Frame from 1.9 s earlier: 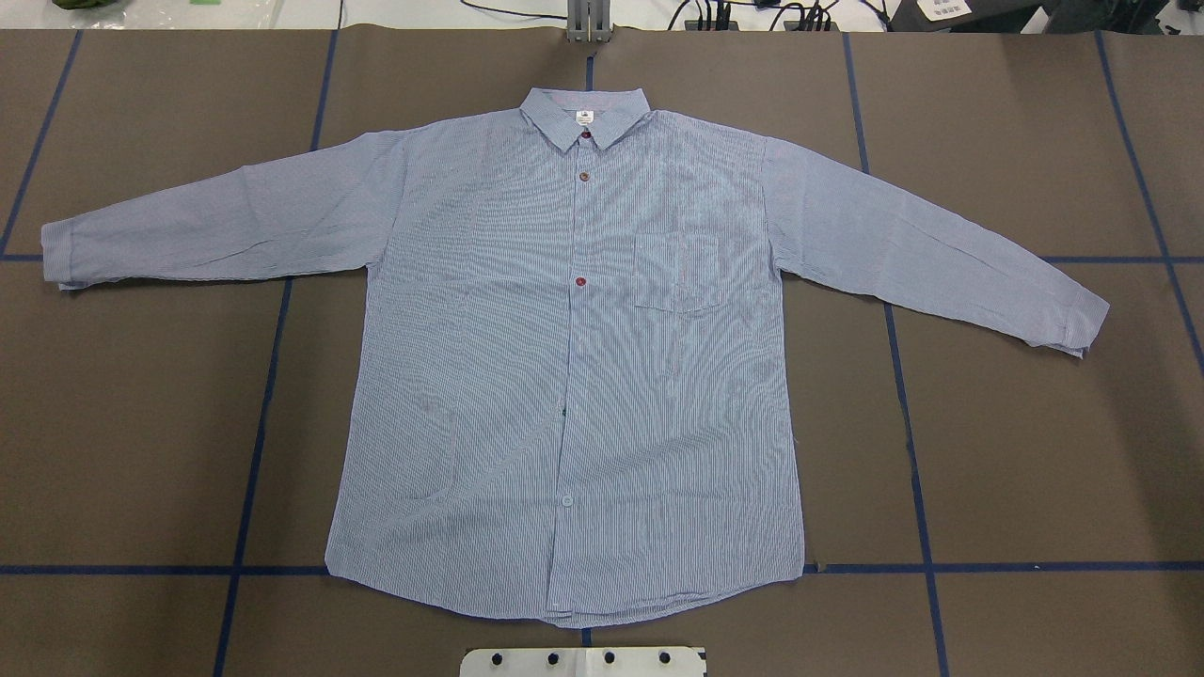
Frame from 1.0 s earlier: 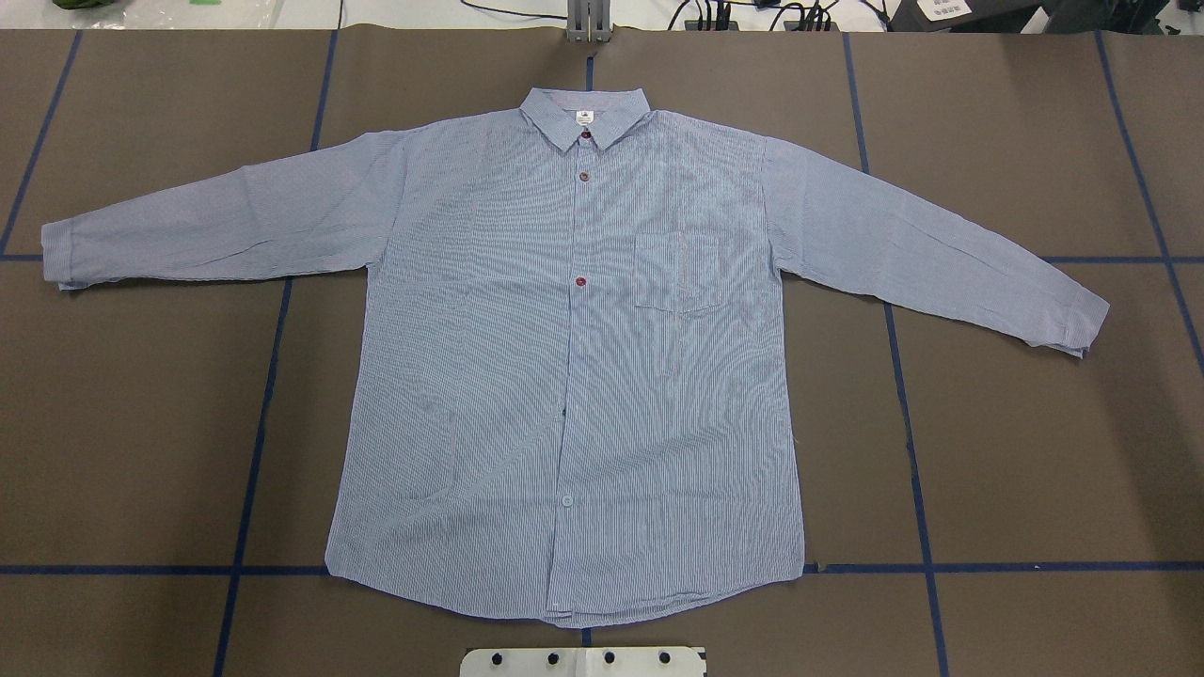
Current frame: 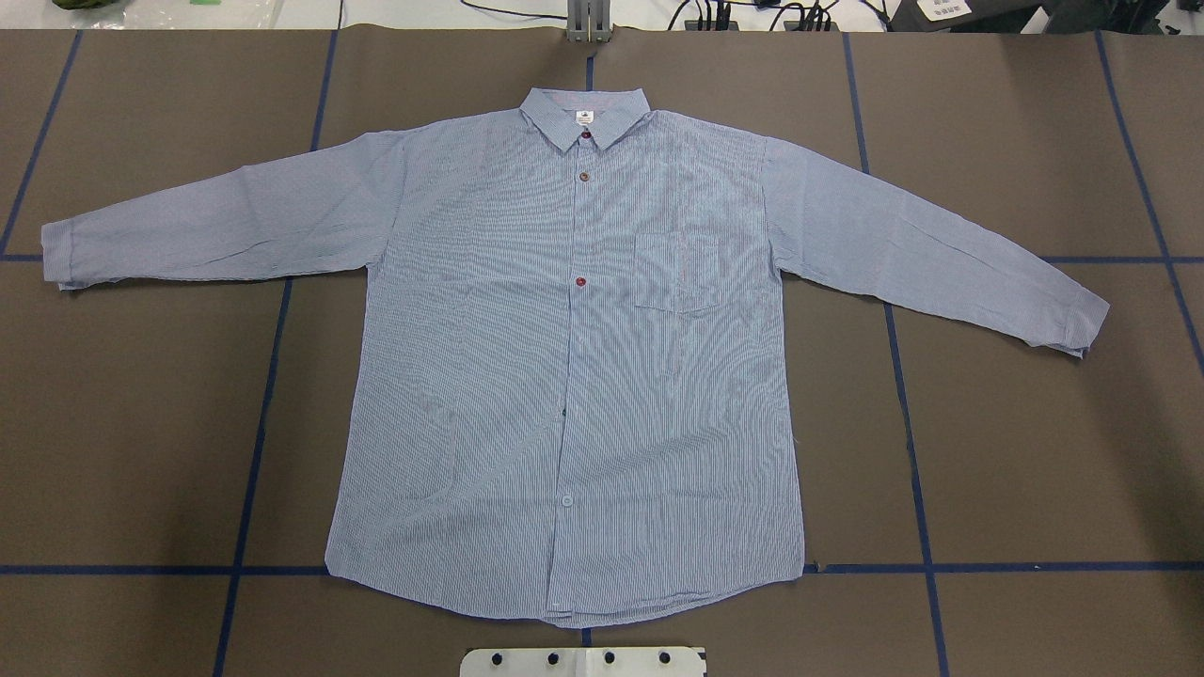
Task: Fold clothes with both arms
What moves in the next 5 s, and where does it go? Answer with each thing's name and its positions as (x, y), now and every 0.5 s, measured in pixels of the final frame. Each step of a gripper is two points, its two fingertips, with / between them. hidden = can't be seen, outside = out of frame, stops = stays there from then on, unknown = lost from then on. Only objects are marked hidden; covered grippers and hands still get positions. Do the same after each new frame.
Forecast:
robot's right gripper: outside outside (1133, 275)/(1199, 280) (1072, 310)/(1136, 320) (1058, 334)/(1115, 343) (1065, 332)/(1102, 338) (1064, 333)/(1099, 339) (1062, 337)/(1092, 342) (1066, 340)/(1083, 342) (1072, 330)/(1072, 330) (992, 245)/(992, 245)

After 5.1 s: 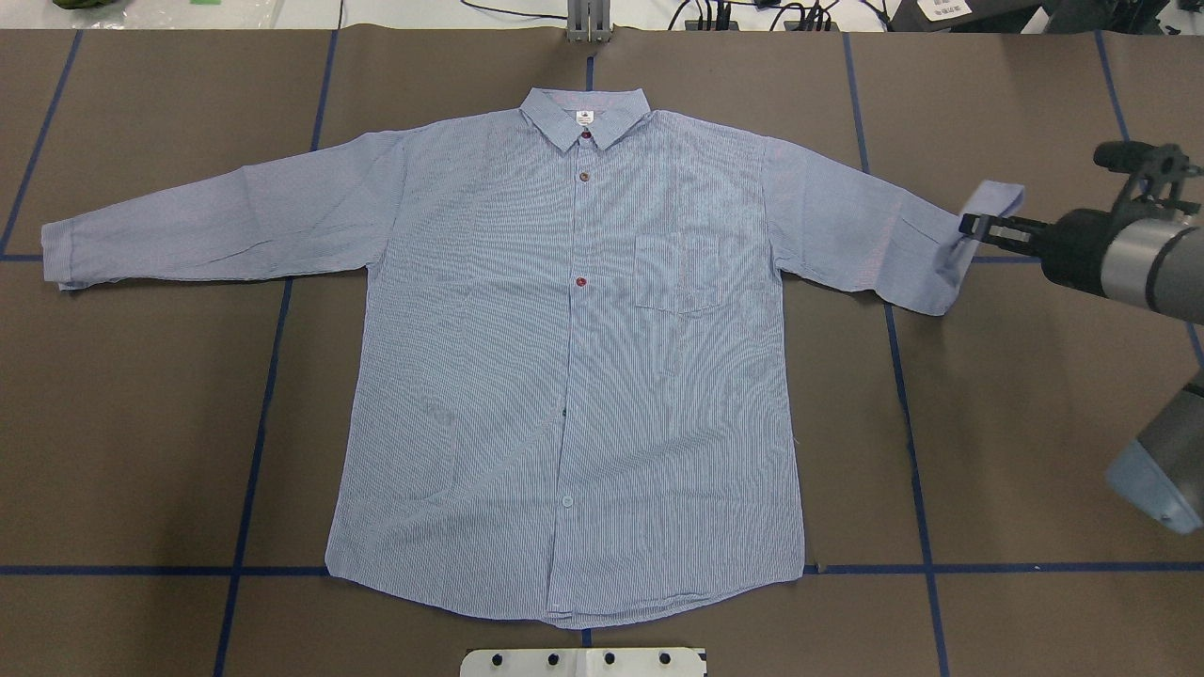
blue striped shirt: (563, 338) (548, 342) (534, 346) stops
robot's left gripper: outside outside outside outside outside outside outside outside outside outside outside/(25, 252)
robot's right gripper: (957, 222)/(958, 222) (725, 136)/(726, 136) (566, 149)/(566, 149) (500, 189)/(500, 189) (477, 195)/(478, 195) (447, 193)/(451, 193) (440, 192)/(496, 194) (549, 146)/(625, 148) (775, 118)/(856, 103) (997, 133)/(1070, 104) (1066, 146)/(1134, 117)

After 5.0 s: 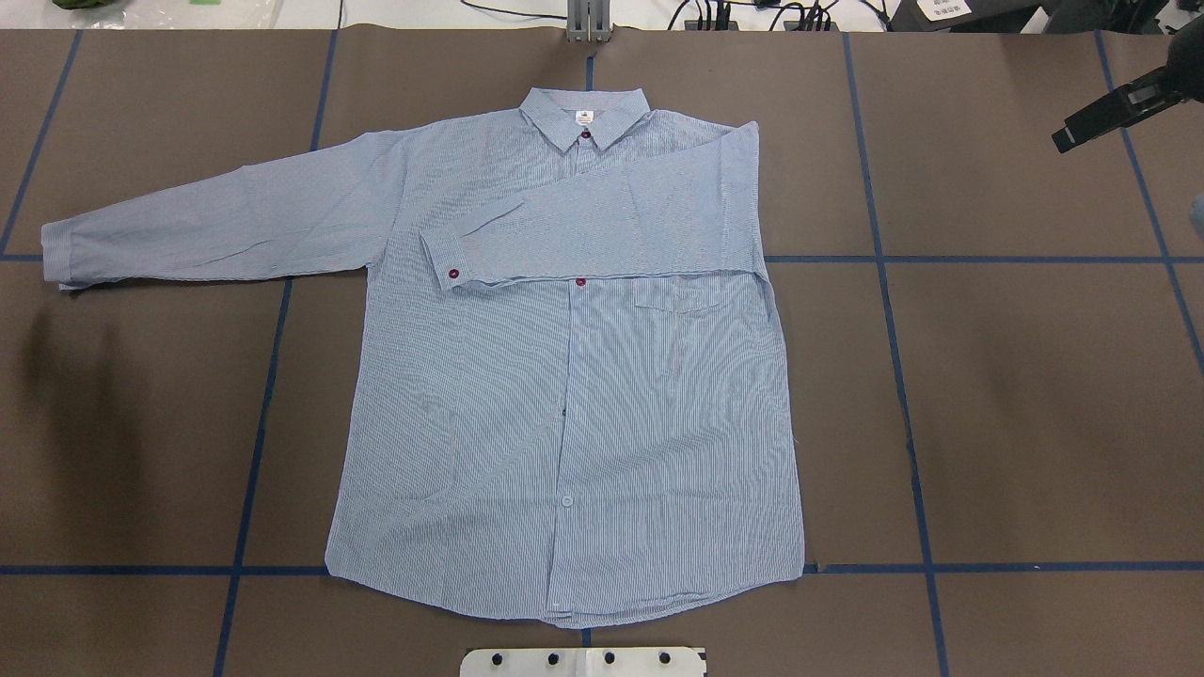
blue striped shirt: (525, 348) (525, 348) (525, 348) (525, 348) (525, 348) (525, 348) (532, 348) (537, 350) (552, 356) (565, 362) (570, 365)
robot's left gripper: outside/(17, 251) (6, 265)/(48, 269) (35, 268)/(75, 272) (55, 261)/(90, 265) (61, 270)/(72, 272) (74, 278)/(74, 278) (122, 241)/(122, 241) (244, 179)/(244, 179) (449, 199)/(450, 199) (577, 208)/(577, 208) (633, 225)/(634, 225)

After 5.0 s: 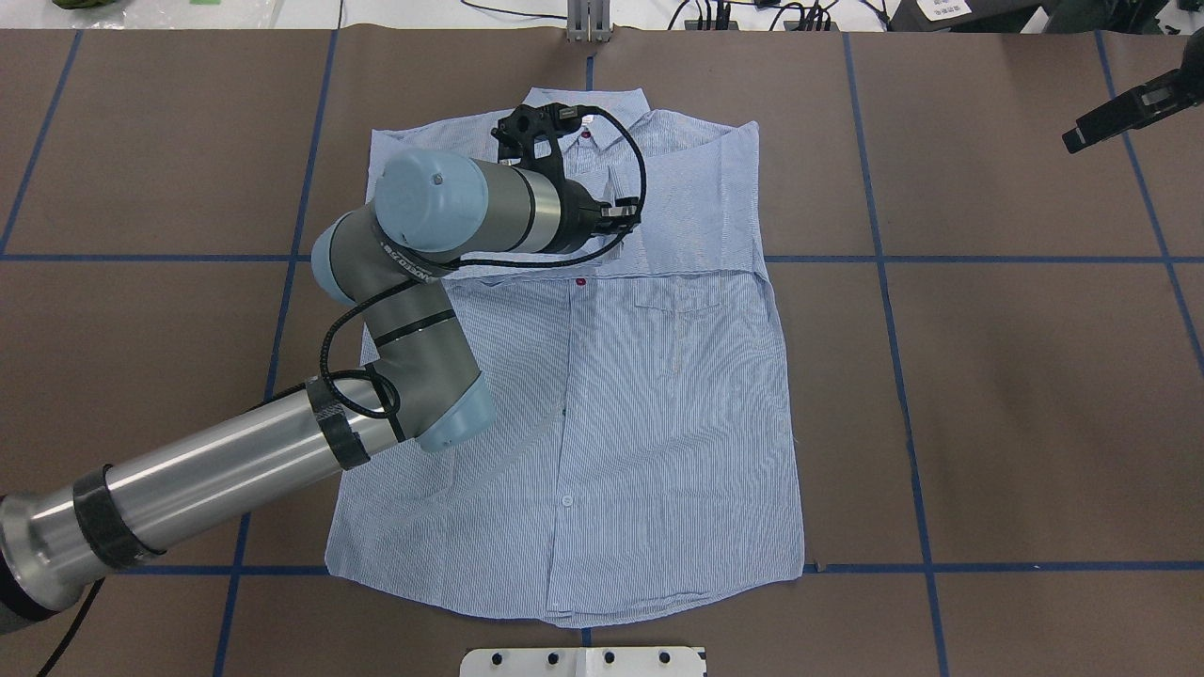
robot's left gripper: (630, 223)/(630, 223) (672, 255)/(672, 255) (667, 277)/(692, 274) (597, 287)/(666, 293) (471, 313)/(541, 333) (348, 384)/(417, 399) (311, 502)/(381, 507) (308, 550)/(374, 550) (334, 556)/(358, 556) (350, 556)/(351, 556) (359, 553)/(360, 553)
robot's right gripper: (1068, 145)/(1138, 117) (1068, 144)/(1138, 117) (1067, 144)/(1136, 118) (1008, 159)/(1082, 144) (876, 281)/(957, 280) (817, 431)/(901, 435) (806, 468)/(889, 473) (804, 469)/(887, 474) (803, 469)/(886, 474) (803, 474)/(885, 478) (789, 502)/(868, 510)

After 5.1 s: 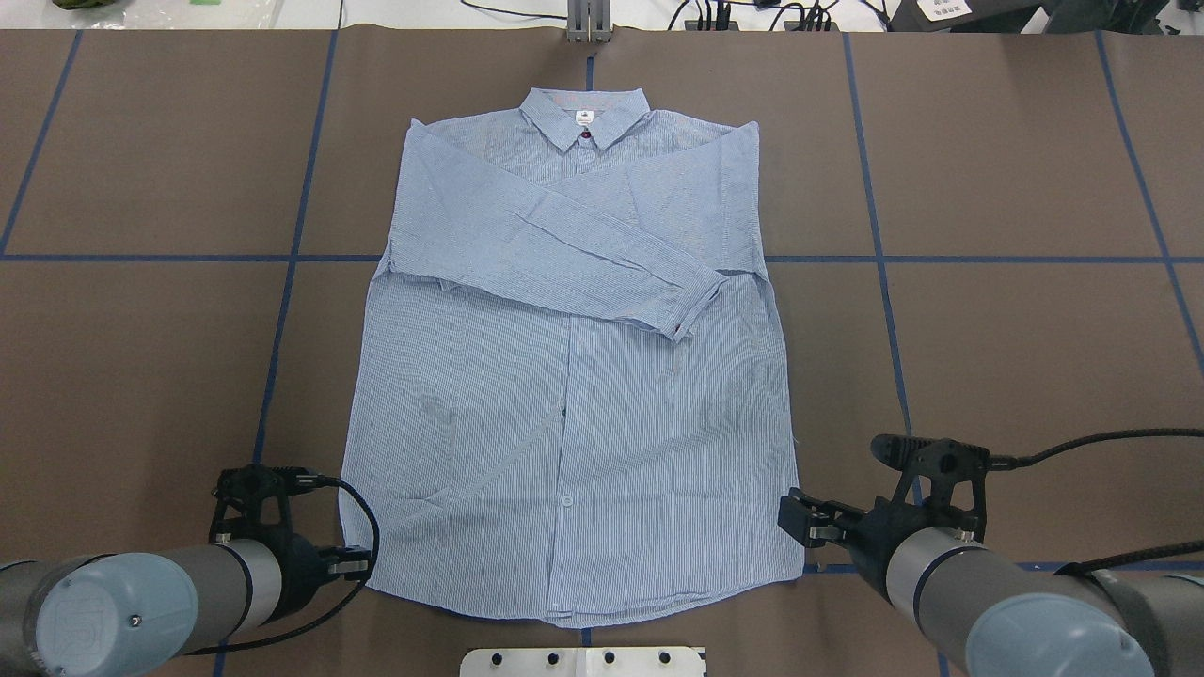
blue striped shirt: (574, 369) (576, 369) (578, 369) (578, 369) (578, 369) (578, 369) (578, 369) (578, 369) (579, 369) (583, 390) (574, 432)
robot's left gripper: (361, 553)/(362, 553) (366, 552)/(367, 552) (370, 554)/(371, 553) (371, 554)/(372, 554) (371, 553)/(372, 553) (371, 552)/(372, 552) (371, 552)/(372, 552) (371, 552)/(373, 552) (373, 553)/(375, 553) (368, 569)/(369, 568) (280, 568)/(281, 568)
robot's right gripper: (784, 507)/(862, 515) (769, 523)/(815, 527) (772, 530)/(814, 532) (776, 544)/(809, 546) (786, 556)/(814, 557) (784, 559)/(808, 560) (780, 570)/(806, 570) (782, 572)/(806, 572) (792, 562)/(793, 562) (829, 530)/(830, 530) (878, 491)/(879, 491)

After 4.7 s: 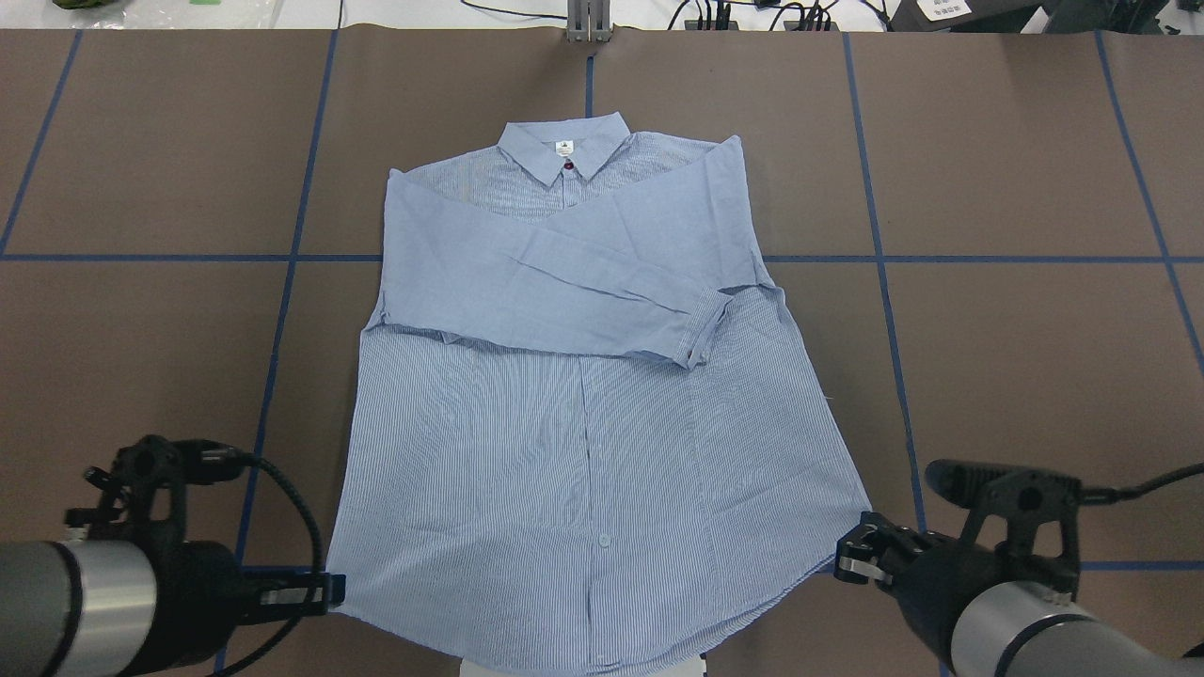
blue striped shirt: (585, 418) (569, 439) (565, 380) (566, 314) (566, 295) (565, 289) (566, 282) stops
robot's left gripper: (340, 583)/(341, 583) (291, 530)/(292, 530) (355, 355)/(357, 355) (348, 229)/(349, 229) (362, 164)/(364, 164) (378, 171)/(379, 172) (368, 157)/(369, 158) (363, 159)/(364, 159) (350, 155)/(378, 164) (310, 213)/(373, 234) (304, 323)/(364, 337)
robot's right gripper: (861, 522)/(862, 522) (859, 463)/(861, 463) (799, 326)/(801, 327) (767, 207)/(769, 207) (737, 141)/(738, 141) (727, 156)/(727, 156) (749, 144)/(750, 144) (756, 146)/(757, 147) (730, 146)/(764, 150) (714, 151)/(780, 160) (717, 153)/(783, 162)

